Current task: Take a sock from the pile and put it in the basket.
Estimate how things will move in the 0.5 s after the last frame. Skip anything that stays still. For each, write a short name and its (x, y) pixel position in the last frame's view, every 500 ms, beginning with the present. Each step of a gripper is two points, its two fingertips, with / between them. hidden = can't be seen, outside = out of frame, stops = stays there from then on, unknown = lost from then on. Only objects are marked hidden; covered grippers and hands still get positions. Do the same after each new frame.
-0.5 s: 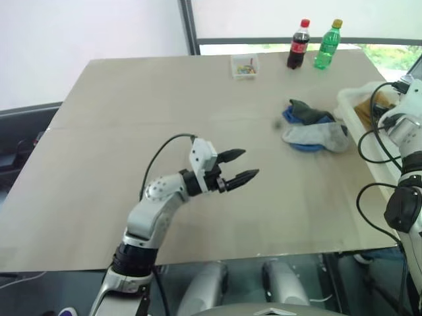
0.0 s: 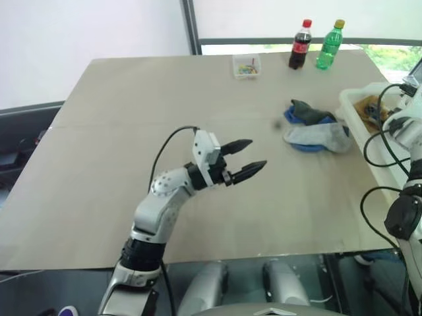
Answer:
left gripper: (253, 141)/(267, 161) (238, 141)/(253, 159)
right gripper: (369, 118)/(390, 107) (355, 109)/(387, 104)

